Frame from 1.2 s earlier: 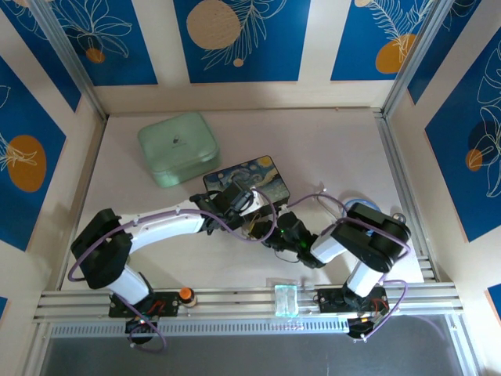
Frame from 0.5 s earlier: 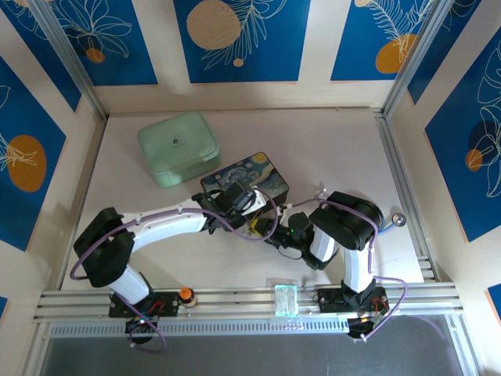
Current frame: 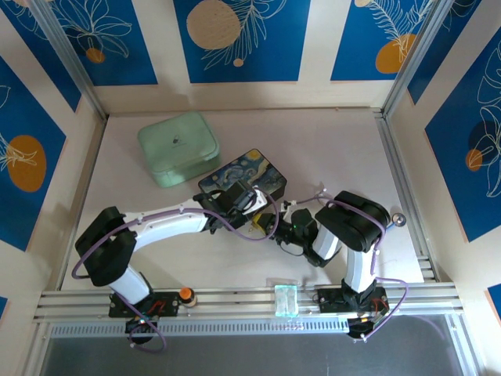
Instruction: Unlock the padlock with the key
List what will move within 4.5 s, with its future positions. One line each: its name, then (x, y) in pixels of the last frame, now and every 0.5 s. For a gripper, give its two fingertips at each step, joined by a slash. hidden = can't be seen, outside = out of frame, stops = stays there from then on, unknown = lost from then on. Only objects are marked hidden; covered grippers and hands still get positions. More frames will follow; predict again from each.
Starry Night tin box: (243, 185) (241, 185) (238, 186) (236, 186) (234, 185) (231, 183) stops
brass padlock with key: (255, 219) (264, 218) (271, 224) (277, 230) (283, 233) (291, 236) stops
robot's left gripper: (237, 204)/(243, 216) (236, 204)/(243, 216) (221, 199)/(237, 221) (201, 204)/(229, 214) (195, 220)/(223, 226) (181, 214)/(209, 216) (181, 209)/(209, 213) (155, 185)/(185, 187) (143, 187)/(170, 187) (146, 178)/(173, 179)
robot's right gripper: (257, 218)/(257, 219) (267, 208)/(267, 210) (272, 223)/(273, 225) (277, 229)/(280, 231) (285, 232)/(291, 234) (292, 235)/(302, 237) (288, 222)/(307, 225) (300, 186)/(328, 187) (331, 179)/(357, 183) (320, 177)/(345, 178)

